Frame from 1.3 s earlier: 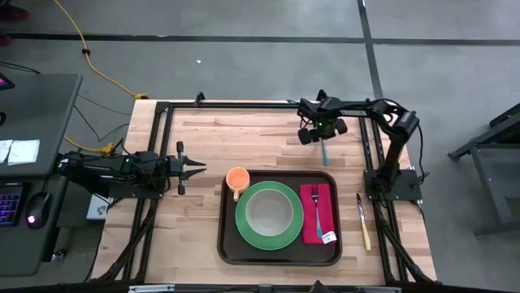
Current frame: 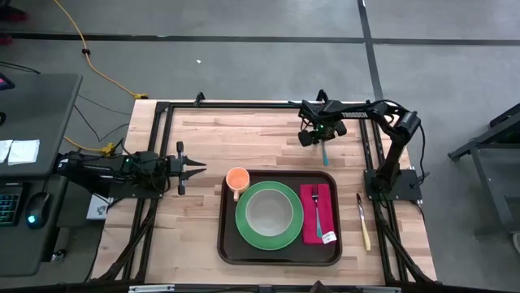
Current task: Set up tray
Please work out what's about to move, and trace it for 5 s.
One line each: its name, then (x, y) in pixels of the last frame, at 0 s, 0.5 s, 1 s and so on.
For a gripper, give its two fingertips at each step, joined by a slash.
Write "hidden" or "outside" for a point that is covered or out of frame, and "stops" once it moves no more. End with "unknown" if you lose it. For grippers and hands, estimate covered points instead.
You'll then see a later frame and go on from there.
blue-handled spoon: (323, 145) (323, 145) (324, 145) (324, 145) (324, 143) (324, 142) (321, 145) (319, 148) (319, 155) (316, 164) (311, 179)
robot's right gripper: (315, 143)/(321, 141) (317, 142)/(322, 141) (321, 140)/(321, 140) (321, 140)/(321, 140) (321, 139)/(321, 139) (322, 139)/(323, 139) (319, 139)/(319, 139) (319, 145)/(319, 145) (318, 150)/(318, 150) (314, 159)/(314, 159) (309, 172)/(309, 172)

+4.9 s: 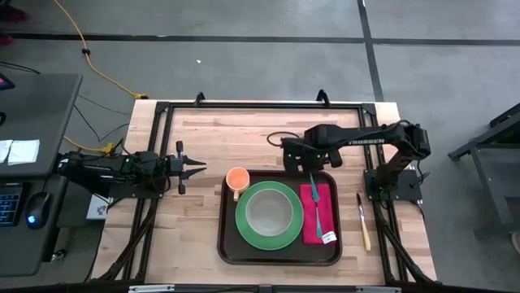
blue-handled spoon: (311, 177) (311, 189) (312, 198) (312, 202) (312, 206) (309, 207) stops
robot's right gripper: (309, 169)/(309, 169) (309, 181)/(309, 181) (310, 190)/(310, 190) (310, 193)/(310, 193) (311, 200)/(311, 200) (307, 203)/(307, 203) (307, 202)/(307, 202) (308, 202)/(308, 202) (309, 203)/(309, 203) (308, 205)/(308, 205) (306, 206)/(306, 206)

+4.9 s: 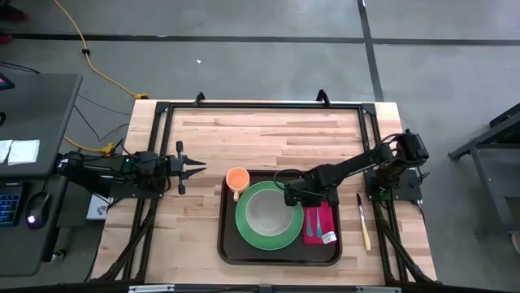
robot's right gripper: (306, 206)/(306, 206) (306, 206)/(306, 206) (305, 208)/(306, 208) (305, 208)/(306, 208) (303, 209)/(307, 209) (305, 206)/(309, 206) (324, 198)/(329, 198) (341, 199)/(345, 199) (357, 212)/(362, 211) (362, 216)/(367, 215) (355, 223)/(360, 222)

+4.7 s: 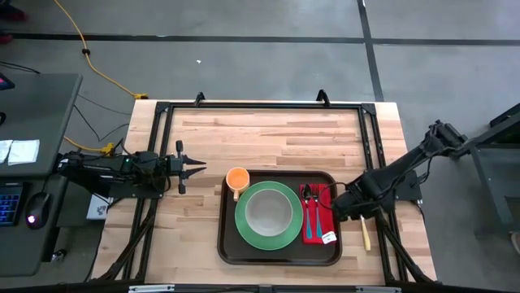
yellow-handled knife: (363, 222) (363, 222) (364, 222) (365, 221) (364, 222) (364, 223) (363, 223) (362, 225) (361, 227) (343, 219) (328, 213)
robot's right gripper: (359, 219)/(364, 218) (357, 221)/(362, 221) (359, 222)/(364, 221) (359, 224)/(364, 223) (359, 224)/(363, 223) (360, 223)/(360, 223) (359, 225)/(360, 225) (359, 226)/(360, 226) (358, 227)/(359, 227) (340, 218)/(341, 218) (325, 211)/(326, 211)

